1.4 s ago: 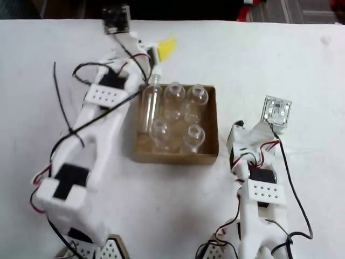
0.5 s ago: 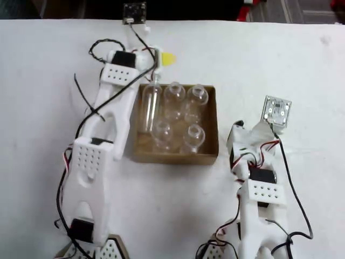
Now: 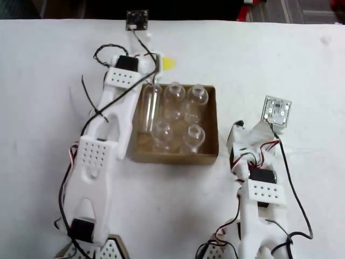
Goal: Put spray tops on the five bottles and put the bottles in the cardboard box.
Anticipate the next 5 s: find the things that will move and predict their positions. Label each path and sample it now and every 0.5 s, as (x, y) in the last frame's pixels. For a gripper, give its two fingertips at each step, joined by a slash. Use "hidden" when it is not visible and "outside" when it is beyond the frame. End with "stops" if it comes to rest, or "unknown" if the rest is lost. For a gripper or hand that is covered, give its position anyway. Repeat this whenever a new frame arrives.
clear plastic bottle: (150, 106) (150, 106) (149, 106) (146, 110) (144, 121) (146, 127) (146, 123) (146, 127) (146, 132) stops
clear plastic bottle: (162, 135) (162, 136) (163, 136) (164, 138) (169, 138) stops
white spray top with tube: (153, 91) (152, 91) (150, 92) (148, 92) (144, 91) (149, 90) (151, 89) (151, 89) (150, 90) (149, 91) (146, 91)
left gripper: (149, 65)/(176, 63) (149, 65)/(169, 64) (149, 66)/(162, 65) (148, 63)/(157, 63) (143, 57)/(154, 57) (148, 55)/(158, 56) (150, 51)/(161, 52) (151, 51)/(162, 52) (151, 53)/(161, 54) (150, 53)/(161, 54) (148, 48)/(160, 49)

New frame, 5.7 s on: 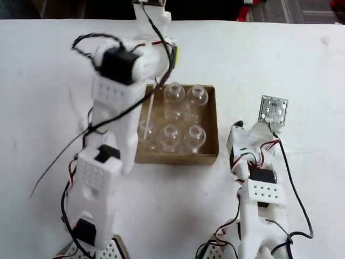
white spray top with tube: (153, 89) (128, 89) (119, 87) (123, 78) (146, 57) (166, 42) (170, 46) (169, 48) (169, 52) (170, 55) (169, 68)
left gripper: (154, 39)/(168, 41) (140, 32)/(151, 37) (119, 40)/(129, 42) (117, 37)/(127, 37) (143, 16)/(154, 16) (166, 1)/(177, 1) (173, 5)/(184, 5) (172, 9)/(182, 9) (171, 12)/(181, 12) (170, 15)/(179, 15) (172, 33)/(180, 33)

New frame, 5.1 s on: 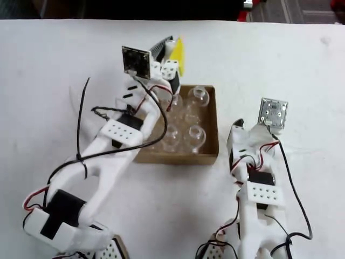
clear plastic bottle: (173, 108) (171, 108) (171, 108) (170, 108) (170, 108) (170, 108) (170, 108) (171, 108) (172, 108) (168, 108) (165, 108)
white spray top with tube: (169, 70) (168, 84) (168, 86) (168, 89) (169, 91) (170, 92) (170, 93) (172, 99) (173, 99) (169, 99) (165, 99)
left gripper: (172, 36)/(181, 36) (175, 46)/(196, 49) (174, 52)/(190, 55) (174, 58)/(185, 60) (173, 63)/(187, 66) (173, 68)/(194, 73) (172, 70)/(183, 72) (174, 78)/(186, 82) (174, 78)/(193, 85) (165, 75)/(193, 83) (114, 78)/(147, 79)

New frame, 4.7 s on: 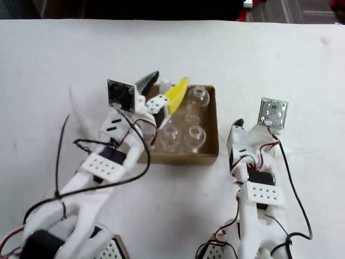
white spray top with tube: (83, 118) (83, 118) (83, 118) (83, 118) (83, 118) (83, 118) (84, 119) (85, 120) (80, 116) (74, 112) (102, 100)
left gripper: (158, 71)/(188, 78) (84, 83)/(120, 79) (58, 113)/(86, 118) (65, 124)/(80, 143) (73, 118)/(81, 141) (79, 121)/(84, 141) (81, 125)/(84, 141) (83, 129)/(84, 140) (79, 122)/(81, 133) (74, 113)/(76, 123) (96, 93)/(108, 99)

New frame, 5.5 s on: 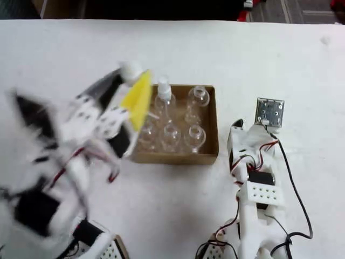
white spray top with tube: (138, 87) (170, 77) (171, 85) (174, 97) (175, 107) (173, 116) (172, 123) (172, 127) (173, 131) stops
left gripper: (124, 70)/(149, 71) (164, 62)/(182, 65) (164, 70)/(183, 73) (169, 82)/(187, 86) (171, 93)/(189, 97) (168, 104)/(186, 108) (167, 112)/(187, 118) (166, 118)/(189, 128) (159, 120)/(184, 132) (126, 109)/(151, 112) (108, 112)/(133, 114)

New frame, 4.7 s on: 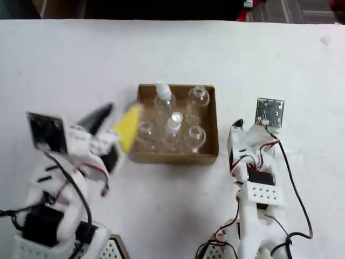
white spray top with tube: hidden hidden hidden (102, 138) (82, 139) (58, 138) (63, 140) (63, 140) (63, 140) (66, 140) (68, 139)
left gripper: (113, 104)/(138, 105) (104, 118)/(129, 120) (96, 132)/(121, 136) (87, 142)/(110, 147) (74, 142)/(91, 140) (54, 140)/(65, 128) (66, 129)/(107, 111) (46, 127)/(58, 152) (66, 129)/(71, 147) (73, 135)/(77, 149) (77, 138)/(81, 151)

